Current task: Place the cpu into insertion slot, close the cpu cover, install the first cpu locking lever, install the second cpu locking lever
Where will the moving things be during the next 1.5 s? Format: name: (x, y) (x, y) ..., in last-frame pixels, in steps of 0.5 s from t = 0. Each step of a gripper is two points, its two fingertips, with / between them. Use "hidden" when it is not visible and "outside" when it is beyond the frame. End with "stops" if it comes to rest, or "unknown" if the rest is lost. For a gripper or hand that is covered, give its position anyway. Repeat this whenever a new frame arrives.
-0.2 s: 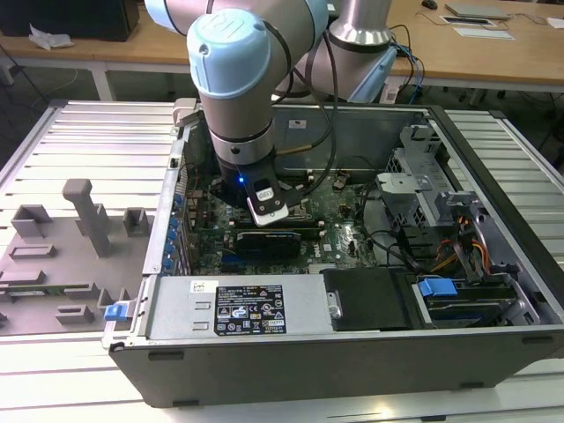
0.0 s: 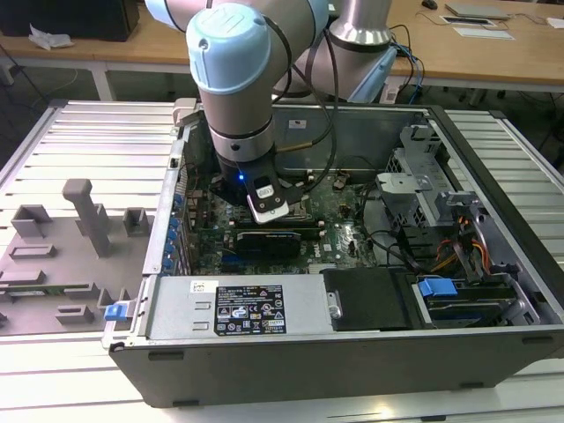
gripper: (259, 217)/(259, 217) (261, 215)/(261, 215) (278, 214)/(278, 214) (284, 203)/(284, 203)

